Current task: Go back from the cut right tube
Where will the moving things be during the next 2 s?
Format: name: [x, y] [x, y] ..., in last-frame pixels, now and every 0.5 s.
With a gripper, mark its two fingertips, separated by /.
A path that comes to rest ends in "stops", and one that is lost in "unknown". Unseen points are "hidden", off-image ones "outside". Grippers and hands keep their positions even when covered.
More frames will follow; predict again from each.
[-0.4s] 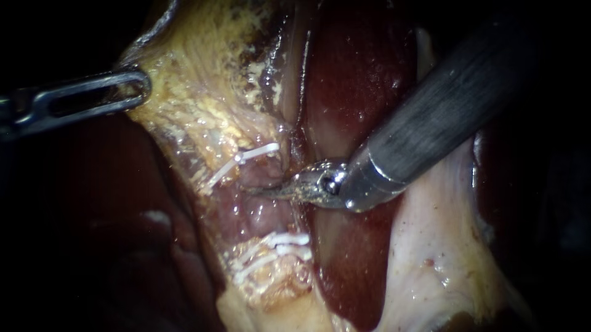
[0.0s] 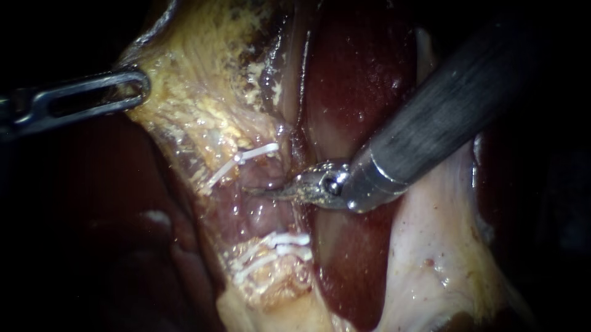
yellowish gallbladder: [220, 85] [220, 85] [228, 84] [236, 82] [245, 81]
left gripper: [150, 87]/[144, 78] [149, 86]/[143, 77] [165, 90]/[160, 81] [181, 94]/[176, 85] [198, 98]/[193, 89]
right gripper: [250, 189]/[246, 192] [256, 179]/[242, 207] [289, 169]/[283, 206] [323, 159]/[324, 204] [356, 149]/[365, 202]

